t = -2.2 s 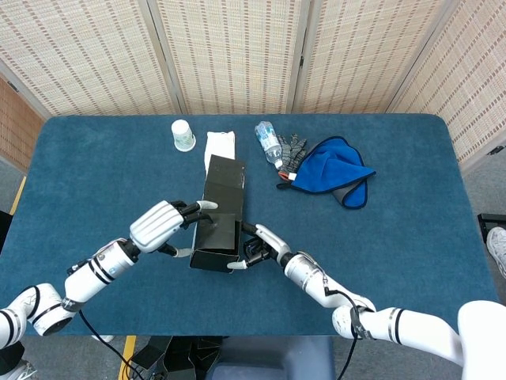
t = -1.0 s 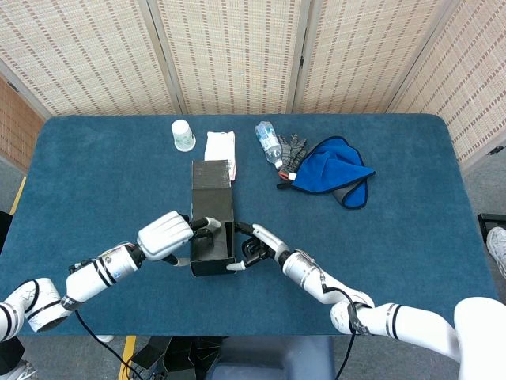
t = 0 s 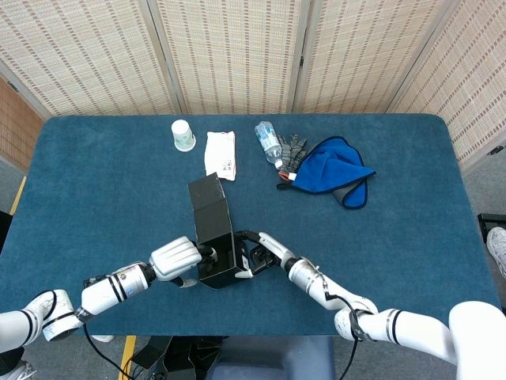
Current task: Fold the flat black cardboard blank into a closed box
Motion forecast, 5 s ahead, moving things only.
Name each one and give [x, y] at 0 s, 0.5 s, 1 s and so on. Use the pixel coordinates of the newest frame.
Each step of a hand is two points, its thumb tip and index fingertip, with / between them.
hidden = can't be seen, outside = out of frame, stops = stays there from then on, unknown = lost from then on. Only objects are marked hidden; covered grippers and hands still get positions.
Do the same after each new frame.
black cardboard box: [217, 236] [216, 239] [220, 229] [221, 220] [226, 223] [235, 227] stops
left robot hand: [197, 282]/[216, 258] [200, 283]/[215, 262] [192, 276]/[212, 249] [173, 264]/[195, 219] [162, 262]/[175, 210] [162, 272]/[170, 217] [163, 277]/[168, 221] [178, 283]/[184, 228] [195, 284]/[202, 230] [207, 281]/[213, 229] [212, 282]/[215, 231]
right robot hand: [236, 275]/[234, 235] [237, 275]/[233, 236] [240, 269]/[237, 228] [238, 264]/[238, 223] [241, 273]/[245, 226] [249, 282]/[255, 232] [247, 283]/[254, 234] [264, 279]/[267, 225] [278, 266]/[284, 206] [282, 264]/[289, 204] [287, 261]/[296, 203]

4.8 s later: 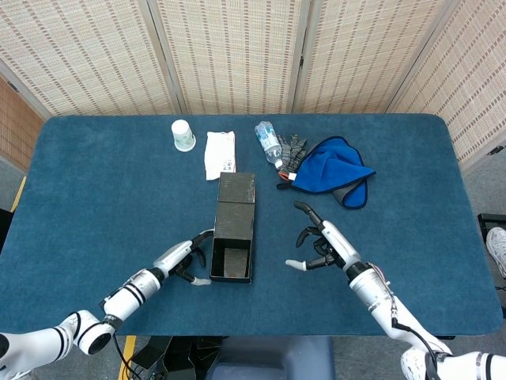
black cardboard box: [234, 229] [234, 229] [233, 227] [229, 221] [222, 217] [220, 218] [216, 229] [212, 254] [213, 259] stops
left robot hand: [211, 282]/[215, 230] [214, 282]/[215, 232] [215, 280]/[214, 233] [212, 276]/[208, 231] [205, 274]/[201, 227] [202, 275]/[199, 229] [200, 275]/[197, 230] [195, 275]/[202, 231] stops
right robot hand: [285, 262]/[294, 203] [290, 260]/[300, 202] [291, 254]/[303, 198] [281, 244]/[293, 196] [254, 231]/[262, 194] [232, 228]/[243, 191] [226, 244]/[233, 197] [230, 268]/[218, 213] [236, 280]/[219, 223] [238, 285]/[217, 229] [226, 284]/[207, 229]

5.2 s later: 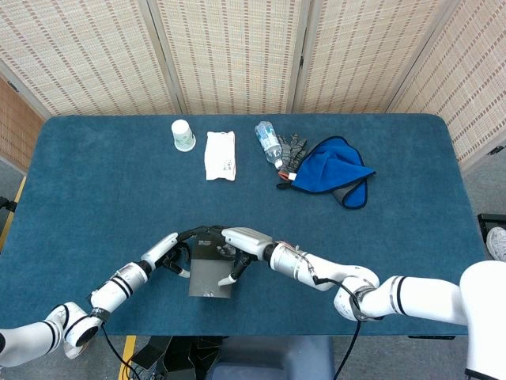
black cardboard box: [213, 263] [215, 268] [213, 267] [211, 261] [209, 257] [208, 256] [207, 259] [206, 255] [207, 256] [212, 262] [212, 262]
left robot hand: [195, 276]/[203, 230] [198, 274]/[202, 232] [197, 272]/[199, 230] [195, 272]/[193, 230] [193, 276]/[190, 230] [182, 281]/[186, 231] [165, 285]/[175, 234] [152, 284]/[161, 232] [149, 280]/[156, 227] [138, 266]/[138, 210] [109, 254]/[97, 195]
right robot hand: [218, 283]/[202, 229] [218, 284]/[200, 234] [219, 276]/[198, 234] [222, 278]/[195, 238] [221, 273]/[197, 234] [221, 273]/[197, 237] [222, 276]/[198, 246] [221, 272]/[198, 247] [222, 271]/[198, 244] [250, 263]/[223, 225] [331, 242]/[323, 210]

